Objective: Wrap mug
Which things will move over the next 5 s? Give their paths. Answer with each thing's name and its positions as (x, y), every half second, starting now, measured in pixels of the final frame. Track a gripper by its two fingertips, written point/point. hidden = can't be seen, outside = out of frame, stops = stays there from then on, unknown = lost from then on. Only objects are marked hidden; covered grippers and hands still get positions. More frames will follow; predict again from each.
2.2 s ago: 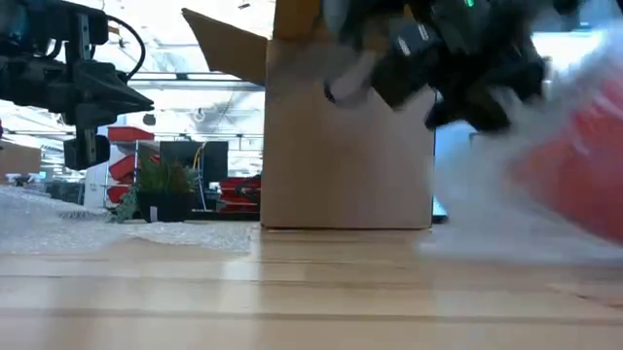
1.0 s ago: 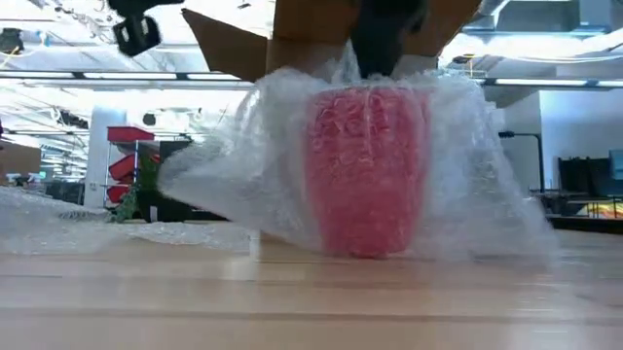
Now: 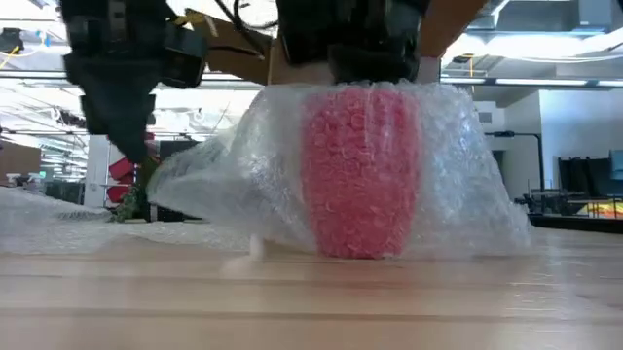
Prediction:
red mug in bubble wrap: (360, 172) (360, 172) (360, 170) (361, 164) (361, 159) (350, 166) (372, 160) (375, 175) (375, 193) (375, 193) (353, 188)
left gripper: (142, 162)/(136, 162) (118, 167)/(111, 167) (126, 162)/(118, 163) (182, 141)/(176, 144) (238, 120)/(233, 126) (250, 102)/(245, 108) (195, 159)/(189, 164) (198, 159)/(191, 164) (214, 129)/(206, 135) (267, 141)/(259, 147) (307, 135)/(300, 141)
right gripper: (365, 105)/(382, 105) (341, 71)/(357, 70) (331, 57)/(347, 55) (342, 73)/(358, 72) (354, 89)/(370, 89) (381, 78)/(392, 78) (394, 112)/(414, 115) (413, 109)/(422, 109) (504, 152)/(521, 149) (449, 139)/(459, 143) (399, 138)/(408, 144)

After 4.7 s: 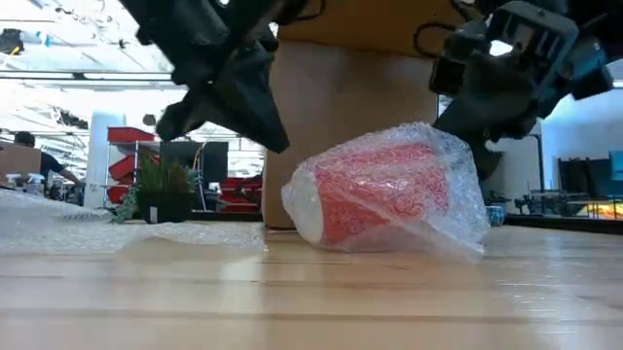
red mug in bubble wrap: (375, 193) (341, 186) (365, 172) (433, 155) (492, 168) (489, 175) (485, 176) (486, 177) (492, 178) (501, 177) (511, 177)
left gripper: (287, 146)/(279, 152) (319, 128)/(312, 134) (327, 111)/(320, 117) (316, 94)/(309, 102) (313, 89)/(306, 97) stops
right gripper: (428, 134)/(436, 141) (380, 140)/(391, 146) (398, 128)/(409, 132) (463, 101)/(474, 102) (519, 116)/(549, 122) (521, 77)/(560, 56) (495, 51)/(522, 39) (465, 115)/(478, 114) (485, 131)/(499, 131) (493, 129)/(507, 129) (496, 126)/(509, 126)

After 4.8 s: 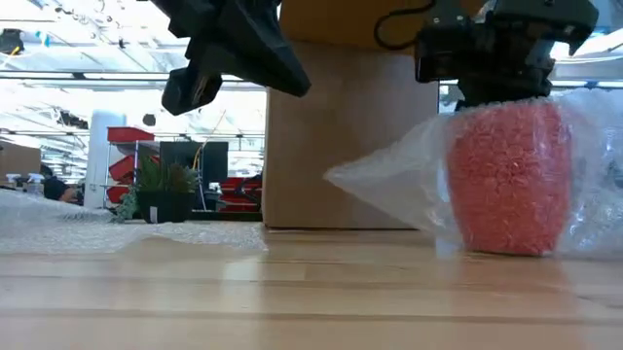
red mug in bubble wrap: (509, 177) (514, 177) (518, 169) (555, 193) (555, 193) (557, 193) (567, 171) (599, 83) hidden hidden hidden
cardboard box: (350, 130) (350, 130) (350, 130) (350, 130) (350, 130) (350, 130) (350, 130) (351, 129) (354, 126) (356, 122) (367, 117)
left gripper: (310, 87)/(302, 96) (310, 87)/(302, 96) (311, 87)/(303, 96) (311, 87)/(303, 94) (300, 74)/(291, 83) (263, 33)/(254, 37) (234, 0)/(224, 0) outside outside outside outside
right gripper: (501, 128)/(515, 128) (487, 122)/(499, 122) (479, 124)/(492, 122) (511, 146)/(526, 144) (531, 56)/(545, 52) (577, 95)/(588, 91) (613, 126)/(621, 122) outside outside outside (364, 46)/(358, 50)

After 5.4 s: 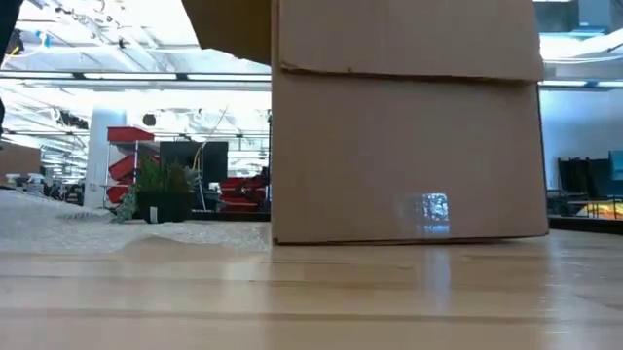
cardboard box: (402, 109) (415, 103) (422, 101) (432, 97) (424, 98) (421, 100) (418, 102) (418, 102) (421, 100) (421, 99) (415, 101)

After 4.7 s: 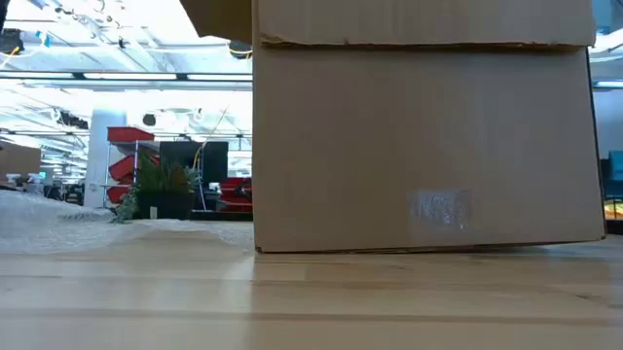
cardboard box: (421, 99) (412, 102) (397, 113) (387, 120) stops
bubble wrap sheet: (95, 226) (93, 225) (96, 227) (97, 227) (97, 227) (97, 227) (97, 227) (97, 227) (103, 229) (117, 231) (131, 234)
left gripper: outside outside outside outside outside outside outside outside (144, 157)/(134, 162) (157, 159)/(148, 164) (171, 161)/(162, 166)
right gripper: outside outside (380, 37)/(373, 42) (384, 33)/(378, 37) (389, 28)/(383, 31) outside outside outside outside outside outside

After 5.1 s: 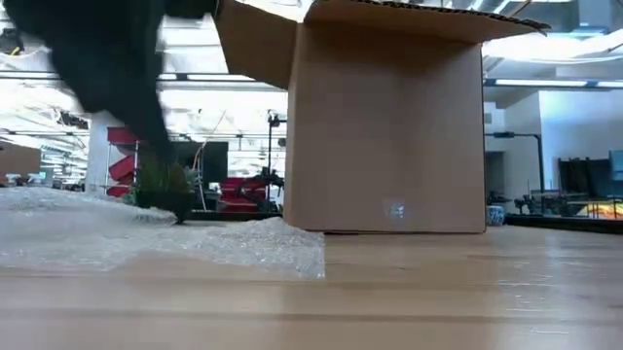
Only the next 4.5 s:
bubble wrap sheet: (134, 234) (200, 242) (282, 267) (286, 269) (307, 270) (307, 270) (311, 194) (301, 240) (297, 260) (297, 261)
left gripper: (173, 161)/(165, 166) (250, 262)/(236, 272) (235, 122)/(216, 129) (139, 173)/(124, 174) (93, 192)/(81, 192) (182, 97)/(167, 102) (121, 188)/(109, 192) (144, 123)/(135, 126) outside outside
right gripper: outside outside (481, 40)/(487, 45) (511, 194)/(521, 202) (621, 258)/(621, 264) (537, 199)/(553, 209) (599, 199)/(613, 204) (584, 119)/(596, 121) (594, 124)/(605, 127) (610, 160)/(621, 167)

